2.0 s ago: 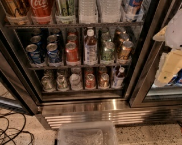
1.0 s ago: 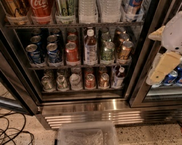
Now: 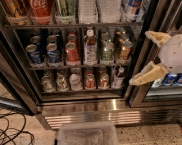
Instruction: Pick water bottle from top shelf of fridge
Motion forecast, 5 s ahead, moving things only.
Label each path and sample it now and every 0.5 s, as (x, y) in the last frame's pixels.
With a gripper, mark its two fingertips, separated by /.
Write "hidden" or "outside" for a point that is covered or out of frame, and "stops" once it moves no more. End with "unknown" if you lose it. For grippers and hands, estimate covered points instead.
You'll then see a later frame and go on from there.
robot gripper: (130, 82)/(146, 33) (119, 82)/(139, 30) (111, 81)/(134, 27) (106, 80)/(134, 30) (103, 75)/(139, 36) (100, 64)/(138, 37) (100, 42)/(123, 27) (83, 33)/(109, 16) (72, 25)/(101, 8) (66, 20)/(96, 5) (73, 17)/(102, 4)

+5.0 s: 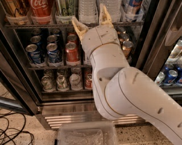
robot gripper: (73, 17)/(102, 4) (76, 13)/(102, 2) (78, 8)/(99, 0) (78, 4)/(99, 0) (77, 3)/(99, 0) (77, 2)/(99, 0) (77, 2)/(100, 0) (77, 1)/(101, 0) (77, 0)/(101, 0) (78, 0)/(100, 0) (79, 0)/(98, 0)

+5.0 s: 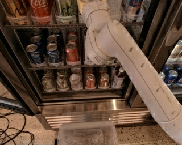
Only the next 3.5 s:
clear plastic water bottle: (88, 5) (88, 4) (90, 2) (94, 1) hidden hidden (97, 22) (92, 36)
robot gripper: (79, 0)/(98, 0) (79, 0)/(98, 0) (79, 0)/(99, 0) (82, 0)/(105, 0) (86, 0)/(111, 0) (83, 14)/(109, 8) (81, 28)/(107, 17) (78, 45)/(102, 33)

